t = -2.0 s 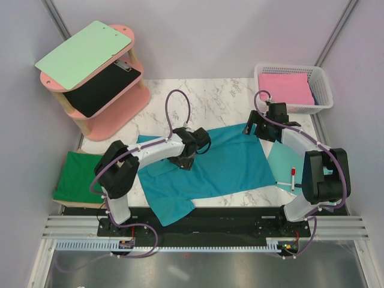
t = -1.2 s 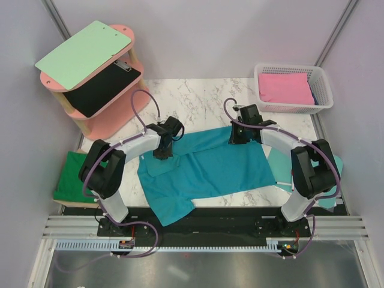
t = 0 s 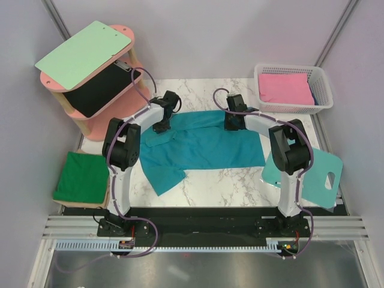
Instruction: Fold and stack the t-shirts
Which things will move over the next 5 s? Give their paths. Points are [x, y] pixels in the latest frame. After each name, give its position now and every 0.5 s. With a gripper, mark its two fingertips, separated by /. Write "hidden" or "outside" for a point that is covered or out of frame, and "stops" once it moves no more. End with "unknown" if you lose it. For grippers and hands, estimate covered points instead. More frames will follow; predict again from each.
teal t-shirt: [196, 145] [196, 143] [196, 143] [196, 143] [196, 143] [195, 143] [196, 140] [199, 133] [200, 131] [201, 129] [202, 128]
robot's left gripper: [158, 132]/[158, 132] [157, 149]/[173, 149] [151, 172]/[167, 170] [150, 179]/[165, 176] [149, 191]/[162, 187] [157, 190]/[157, 190] [160, 172]/[160, 172] [155, 144]/[155, 144] [153, 126]/[153, 126] [154, 119]/[154, 119] [154, 114]/[156, 113]
robot's right gripper: [227, 128]/[227, 128] [247, 125]/[263, 128] [254, 159]/[267, 165] [257, 161]/[257, 161] [255, 158]/[255, 158] [253, 158]/[253, 158] [254, 150]/[254, 150] [255, 133]/[255, 133] [254, 125]/[254, 125] [249, 122]/[254, 126] [245, 116]/[258, 125]

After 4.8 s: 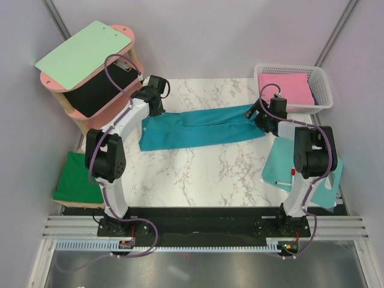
teal t-shirt: [202, 128] [202, 128] [202, 128] [201, 129] [199, 132] [197, 145] [195, 147] [195, 148] [194, 148] [190, 151] [189, 152]
robot's left gripper: [155, 114]/[155, 114] [147, 119]/[164, 116] [169, 131]/[169, 131] [169, 141]/[169, 141] [160, 136]/[160, 136] [167, 121]/[167, 121] [175, 126]/[175, 126] [194, 163]/[194, 163] [193, 175]/[193, 175] [183, 178]/[183, 178] [174, 170]/[174, 170]
robot's right gripper: [245, 115]/[257, 124] [245, 114]/[258, 122] [228, 106]/[228, 106] [234, 114]/[234, 114] [235, 130]/[235, 130] [218, 163]/[218, 163] [206, 144]/[206, 144] [199, 118]/[199, 118] [205, 112]/[205, 112] [212, 112]/[212, 112] [197, 110]/[197, 110]

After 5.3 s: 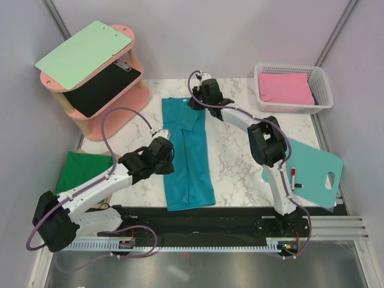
teal t-shirt: [188, 152] [188, 152] [188, 151] [188, 151] [188, 151] [188, 151] [188, 151] [188, 147] [188, 139] [188, 133] [188, 131]
robot's left gripper: [172, 167]/[172, 167] [169, 165]/[169, 165] [168, 165]/[168, 165] [164, 168]/[170, 168] [156, 185]/[173, 183] [159, 200]/[172, 196] [164, 201]/[171, 199] [169, 199]/[169, 199] [177, 168]/[177, 168] [171, 149]/[171, 149] [170, 142]/[170, 142]
robot's right gripper: [189, 104]/[189, 104] [197, 111]/[197, 111] [210, 100]/[210, 100] [222, 99]/[222, 99] [218, 156]/[230, 156] [216, 186]/[225, 188] [206, 200]/[212, 202] [207, 200]/[207, 200] [203, 172]/[203, 172] [208, 145]/[208, 145] [205, 132]/[205, 132]

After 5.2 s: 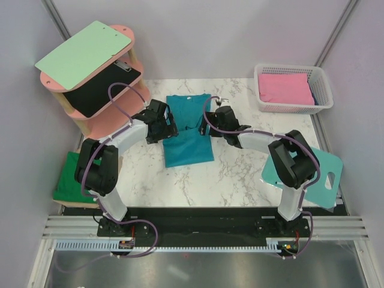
teal t-shirt: [188, 130] [188, 130] [188, 131] [190, 139] [190, 143] [190, 131] [189, 128] [189, 126] [189, 126] [190, 127] [191, 129]
robot's left gripper: [159, 141]/[176, 135] [155, 157]/[171, 152] [164, 163]/[172, 160] [174, 171]/[174, 171] [172, 168]/[172, 168] [174, 130]/[174, 130] [172, 117]/[172, 117] [160, 118]/[177, 112] [162, 128]/[176, 123] [172, 127]/[172, 127] [172, 131]/[177, 129]
robot's right gripper: [200, 129]/[216, 130] [208, 150]/[223, 152] [204, 156]/[212, 158] [207, 171]/[207, 171] [212, 166]/[212, 166] [211, 131]/[211, 131] [206, 110]/[206, 110] [205, 108]/[221, 110] [207, 116]/[223, 118] [206, 118]/[221, 120] [204, 123]/[219, 125]

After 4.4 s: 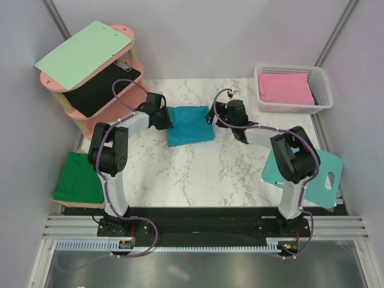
teal t-shirt: [190, 126] [191, 128] [190, 129] [190, 129] [190, 129] [190, 129] [190, 129] [190, 129] [195, 130] [200, 137] [201, 137]
folded green t-shirt: [83, 177] [83, 177] [83, 177] [83, 177] [83, 177] [83, 177] [112, 159] [135, 148] stops
folded tan t-shirt: [86, 179] [86, 179] [86, 179] [86, 179] [86, 179] [86, 179] [114, 161] [136, 151] stops
robot's left gripper: [172, 127]/[172, 126] [175, 127]/[175, 127] [161, 141]/[175, 136] [123, 155]/[142, 150] [107, 167]/[125, 164] [111, 171]/[111, 171] [133, 155]/[133, 155] [152, 133]/[160, 132] [158, 136]/[175, 134] [165, 147]/[181, 143] [180, 144]/[194, 138]
robot's right gripper: [206, 117]/[222, 119] [204, 123]/[220, 125] [205, 124]/[220, 126] [208, 128]/[223, 130] [205, 133]/[220, 135] [206, 134]/[220, 136] [207, 135]/[221, 138] [210, 137]/[224, 139] [212, 136]/[213, 137] [219, 143]/[219, 143] [219, 144]/[219, 144]

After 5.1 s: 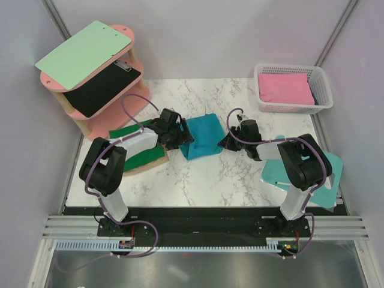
robot's left gripper: [179, 146]/[193, 140] [177, 138]/[191, 132] [182, 144]/[194, 139] [191, 139]/[191, 139] [186, 146]/[186, 146] [175, 148]/[187, 143] [172, 142]/[185, 137] [181, 140]/[181, 140] [187, 147]/[187, 147] [179, 153]/[189, 147] [179, 161]/[190, 155]
robot's right gripper: [219, 144]/[219, 144] [219, 144]/[219, 144] [218, 144]/[218, 144] [214, 138]/[227, 140] [208, 122]/[221, 124] [197, 127]/[209, 128] [197, 127]/[209, 128] [197, 127]/[209, 128] [197, 128]/[209, 130] [197, 128]/[209, 130] [197, 131]/[209, 133]

